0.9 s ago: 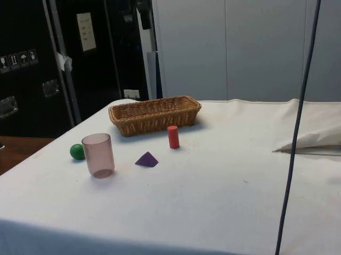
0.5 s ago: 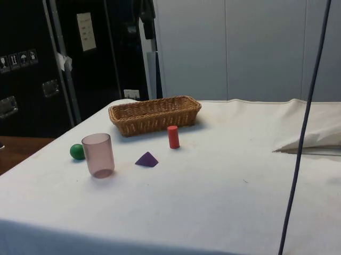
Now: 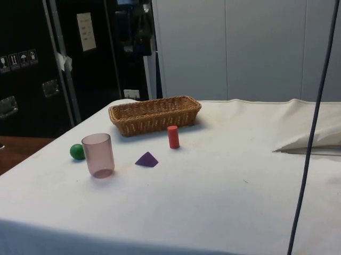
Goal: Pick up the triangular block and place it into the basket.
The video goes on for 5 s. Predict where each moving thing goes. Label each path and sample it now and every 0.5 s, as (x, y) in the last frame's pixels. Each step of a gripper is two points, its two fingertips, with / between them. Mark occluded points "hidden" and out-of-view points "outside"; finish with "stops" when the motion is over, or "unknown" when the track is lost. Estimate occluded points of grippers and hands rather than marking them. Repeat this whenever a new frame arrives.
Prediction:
black robot gripper: (131, 62)/(147, 55) (130, 82)/(148, 72) (130, 101)/(145, 95) (128, 119)/(147, 108) (130, 132)/(148, 118) (132, 143)/(149, 129) (135, 149)/(151, 134) (138, 155)/(154, 140) (139, 161)/(151, 148) (140, 166)/(148, 158) (137, 160)/(144, 152)

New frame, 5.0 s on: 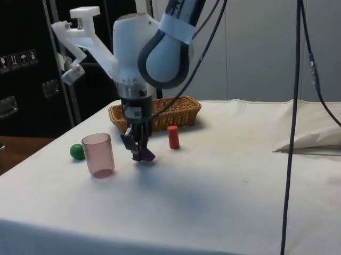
purple triangular block: (144, 155) (140, 137) (135, 120) (134, 106) (139, 97) (145, 95) (151, 98) (155, 108) (155, 107) (156, 109) (156, 112)
black robot gripper: (137, 160)/(144, 152) (132, 142)/(140, 135) (128, 125)/(136, 119) (127, 111)/(134, 105) (131, 101)/(139, 96) (139, 100)/(146, 94) (145, 102)/(152, 97) (150, 112)/(156, 107) (146, 113)/(156, 106) (143, 115)/(156, 107) (143, 115)/(156, 106)

